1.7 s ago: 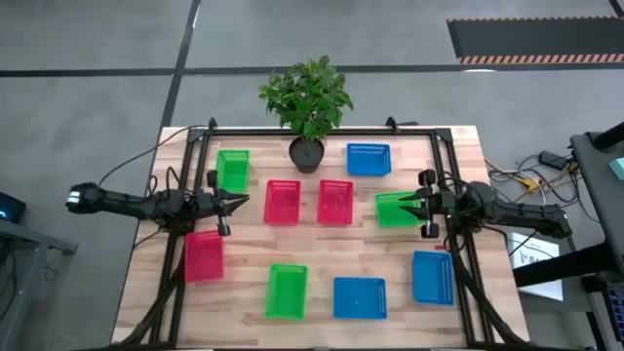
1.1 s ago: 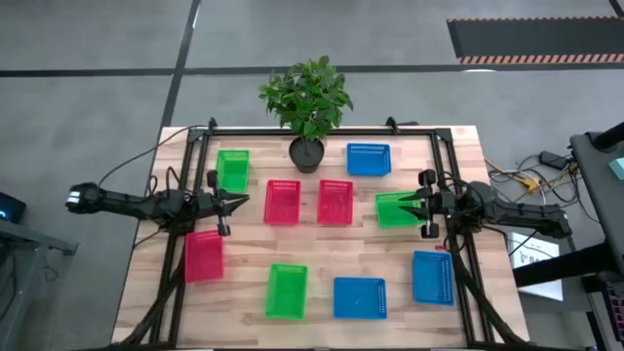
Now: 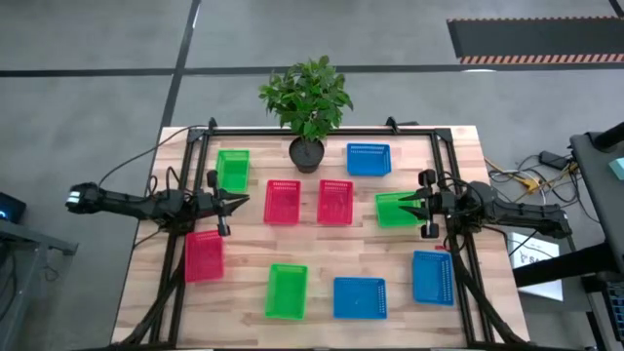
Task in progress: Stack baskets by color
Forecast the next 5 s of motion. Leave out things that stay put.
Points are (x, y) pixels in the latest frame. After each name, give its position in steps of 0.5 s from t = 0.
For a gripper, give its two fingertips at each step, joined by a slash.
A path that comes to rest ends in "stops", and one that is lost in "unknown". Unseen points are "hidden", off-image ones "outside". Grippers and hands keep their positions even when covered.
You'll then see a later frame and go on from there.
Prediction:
robot's left gripper: (251, 199)/(251, 199) (251, 198)/(251, 199) (246, 191)/(246, 192) (244, 188)/(244, 189) (242, 186)/(242, 186) (244, 189)/(244, 189) (245, 191)/(245, 191) (246, 191)/(246, 192) (250, 195)/(250, 196) stops
robot's right gripper: (395, 207)/(394, 202) (395, 206)/(394, 204) (394, 199)/(394, 196) (400, 187)/(399, 184) (386, 192)/(386, 188) (355, 202)/(355, 197) (335, 215)/(335, 210) (331, 224)/(330, 215) (332, 230)/(333, 215) (337, 238)/(336, 224) (336, 231)/(336, 218)

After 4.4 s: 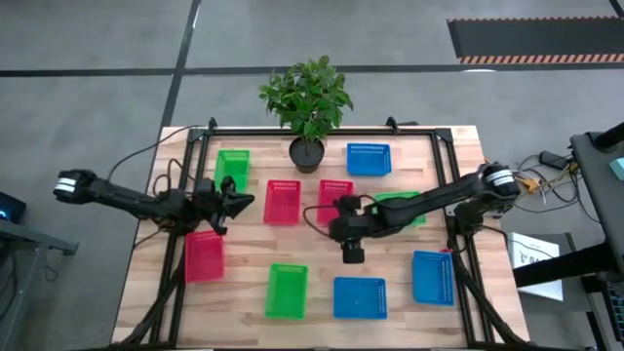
red plastic basket: (335, 202) (335, 202) (335, 202) (335, 202) (335, 202) (334, 200) (330, 200) (319, 200) (300, 199) (290, 198) (283, 197)
robot's right gripper: (336, 238)/(335, 224) (336, 232)/(336, 218) (337, 227)/(337, 214) (339, 228)/(340, 215) (340, 226)/(341, 215) (341, 221)/(341, 221) (337, 222)/(337, 222) (329, 224)/(329, 224) (309, 224)/(309, 224) (293, 222)/(293, 222) (291, 217)/(291, 217)

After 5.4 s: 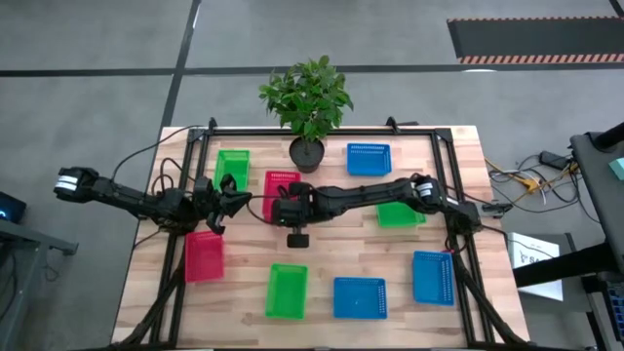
robot's left gripper: (251, 195)/(251, 195) (251, 195)/(251, 195) (252, 195)/(251, 196) (254, 197)/(254, 198) (266, 197)/(266, 198) (284, 202)/(284, 202) (285, 217)/(285, 218) (240, 207)/(240, 207) (239, 187)/(239, 199) (235, 182)/(235, 192) (237, 184)/(236, 194)
robot's right gripper: (289, 214)/(289, 214) (289, 216)/(289, 214) (293, 227)/(293, 217) (304, 249)/(303, 241) (336, 253)/(335, 247) (361, 242)/(360, 238) (371, 238)/(370, 233) stops

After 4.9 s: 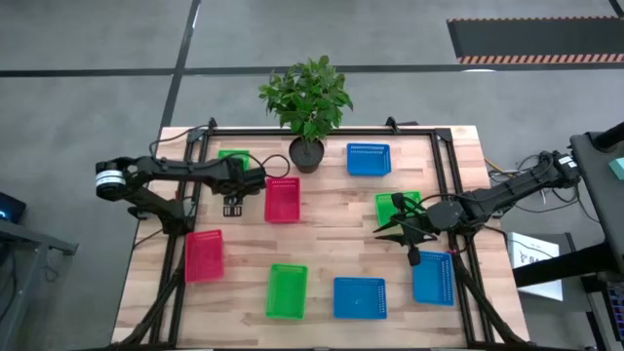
green plastic basket: (232, 171) (232, 171) (230, 169) (227, 164) (238, 189) (259, 235) (269, 261) (276, 278) (283, 279) (285, 285) (286, 288)
robot's left gripper: (237, 184)/(236, 194) (235, 187)/(234, 194) (235, 188)/(235, 188) (234, 186)/(234, 186) (248, 213)/(248, 213) (266, 262)/(266, 262) (277, 293)/(277, 293) (281, 304)/(281, 304) (287, 305)/(287, 305) (291, 311)/(291, 311) (291, 309)/(291, 314)

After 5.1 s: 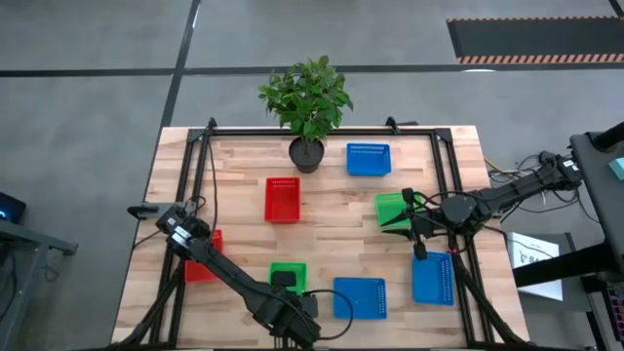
robot's left gripper: (291, 308)/(291, 316) (296, 304)/(296, 317) (322, 284)/(322, 289) (321, 272)/(321, 272) (308, 233)/(308, 233) (282, 200)/(282, 200) (271, 191)/(271, 191) stops
robot's right gripper: (382, 230)/(381, 226) (382, 230)/(381, 226) (382, 230)/(381, 226) (380, 232)/(379, 228) (371, 226)/(371, 223) (370, 199)/(370, 198) (369, 182)/(371, 173) (369, 176)/(372, 166) (369, 175)/(371, 169) (370, 172)/(370, 172) (372, 171)/(372, 171)

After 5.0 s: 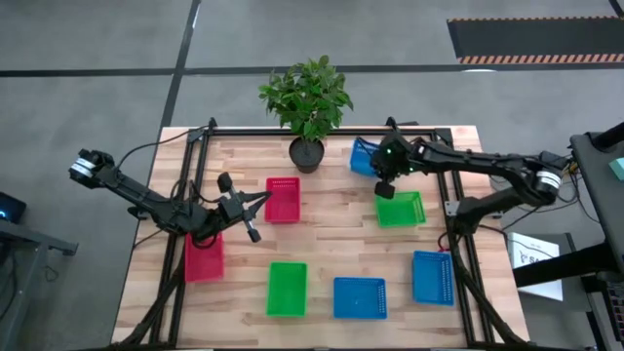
blue plastic basket: (373, 160) (366, 190) (358, 220) (350, 250) (358, 286) (360, 286) (365, 294) (363, 294) stops
robot's left gripper: (272, 192)/(272, 192) (272, 192)/(272, 192) (272, 192)/(272, 192) (272, 195)/(272, 195) (273, 197)/(273, 197) (273, 203)/(273, 203) (273, 205)/(273, 205) (273, 208)/(273, 208) stops
robot's right gripper: (372, 171)/(372, 171) (365, 194)/(365, 194) (358, 229)/(358, 229) (353, 268)/(353, 268) (360, 305)/(360, 305) (361, 305)/(361, 305) (367, 316)/(367, 316) (366, 316)/(366, 316) (364, 316)/(364, 313) (371, 323)/(372, 314) (363, 297)/(365, 288)

